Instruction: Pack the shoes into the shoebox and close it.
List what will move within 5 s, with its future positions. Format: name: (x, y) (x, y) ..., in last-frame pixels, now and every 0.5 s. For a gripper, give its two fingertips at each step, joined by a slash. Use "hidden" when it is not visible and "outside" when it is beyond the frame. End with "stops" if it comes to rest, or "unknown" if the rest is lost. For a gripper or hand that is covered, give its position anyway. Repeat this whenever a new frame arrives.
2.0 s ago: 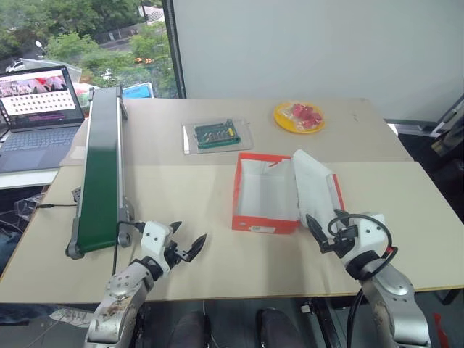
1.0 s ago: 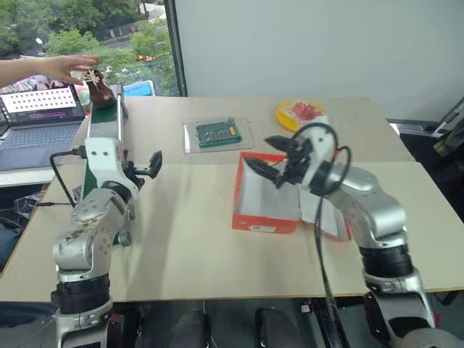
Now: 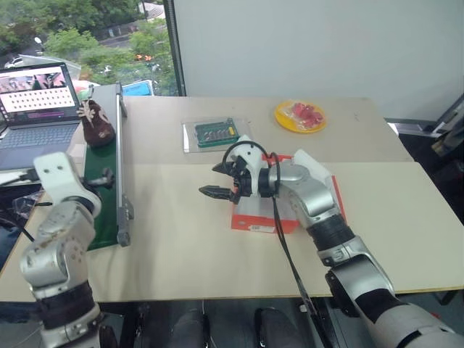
brown shoe with white laces: (96, 125) (94, 148) (91, 173) (111, 146) (191, 117) (236, 112) (234, 110) (236, 106) (239, 108) (240, 109) (272, 126)
left gripper: (80, 175)/(109, 169) (62, 161)/(91, 155) (78, 168)/(99, 170) (96, 148)/(113, 145) (180, 120)/(193, 120) (225, 116)/(237, 118) (223, 114)/(235, 117) (225, 109)/(236, 111) (227, 110)/(238, 113) (228, 108)/(241, 112) (205, 140)/(224, 146)
right gripper: (199, 189)/(212, 169) (202, 186)/(217, 165) (209, 183)/(223, 162) (208, 178)/(223, 159) (215, 137)/(231, 130) (224, 121)/(237, 119) (223, 119)/(236, 117) (233, 97)/(242, 103) (248, 90)/(248, 103) (252, 94)/(251, 104) (280, 111)/(282, 116)

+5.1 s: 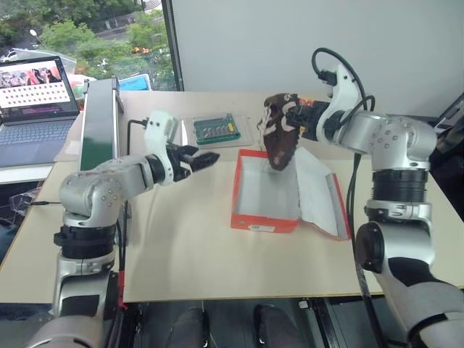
brown shoe with white laces: (281, 130) (285, 166) (287, 192) (293, 187) stops
brown shoe with white laces: hidden hidden hidden hidden (102, 86) (106, 99) (108, 116) (108, 134) (107, 153) (171, 125) (239, 97)
red shoebox with hinged lid: (283, 194) (287, 193) (292, 192) (297, 190) stops
left gripper: (199, 149)/(220, 155) (206, 157)/(226, 167) (209, 156)/(229, 167) (197, 156)/(219, 166) (141, 157)/(170, 161) (91, 167)/(120, 158) (85, 164)/(114, 156) (91, 158)/(119, 155) (96, 153)/(125, 154) (158, 133)/(186, 136) (223, 114)/(251, 117)
right gripper: (286, 115)/(289, 120) (286, 149)/(289, 153) (283, 173)/(285, 175) (274, 159)/(277, 150) (234, 152)/(254, 138) (211, 171)/(227, 153) (209, 171)/(225, 152) (214, 164)/(231, 145) (218, 157)/(236, 138) (233, 119)/(244, 120) (249, 82)/(252, 100)

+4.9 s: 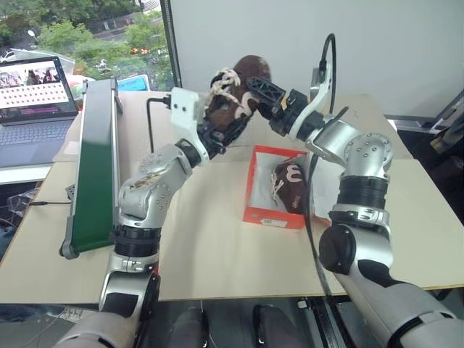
brown shoe with white laces: (236, 96) (249, 101) (246, 93) (274, 131) (287, 163) (281, 186) (276, 188) stops
left gripper: (220, 112)/(248, 116) (236, 118)/(261, 121) (223, 102)/(252, 118) (196, 119)/(225, 132) (185, 136)/(211, 150) (183, 139)/(210, 156) (192, 148)/(215, 168) (202, 156)/(223, 178) (224, 162)/(237, 189) (232, 150)/(241, 178) (221, 143)/(233, 170)
right gripper: (247, 81)/(251, 102) (254, 84)/(256, 96) (252, 81)/(254, 91) (279, 119)/(282, 126) (289, 151)/(293, 155) (283, 172)/(286, 175) (272, 176)/(277, 172) (270, 173)/(279, 165) (300, 165)/(317, 159) (300, 249)/(312, 246) (327, 236)/(336, 236)

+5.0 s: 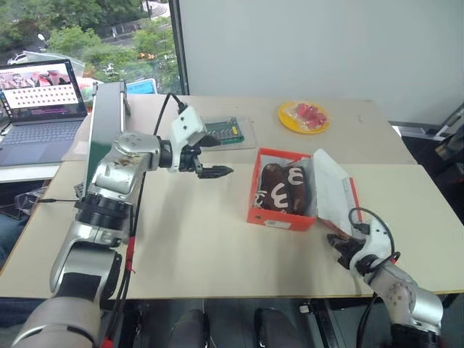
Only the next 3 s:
red shoebox with hinged lid: (297, 190) (306, 180) (284, 179) (276, 187) (281, 190) (287, 189) (287, 189)
left gripper: (221, 143)/(233, 170) (222, 143)/(235, 170) (220, 141)/(233, 168) (211, 146)/(225, 173) (207, 154)/(221, 181) (215, 164)/(231, 189) (217, 178)/(236, 199)
right gripper: (327, 236)/(336, 236) (366, 190)/(374, 188) (312, 160)/(319, 160) (260, 161)/(265, 161) (244, 189)/(251, 186) (285, 180)/(301, 170) (331, 196)/(359, 187)

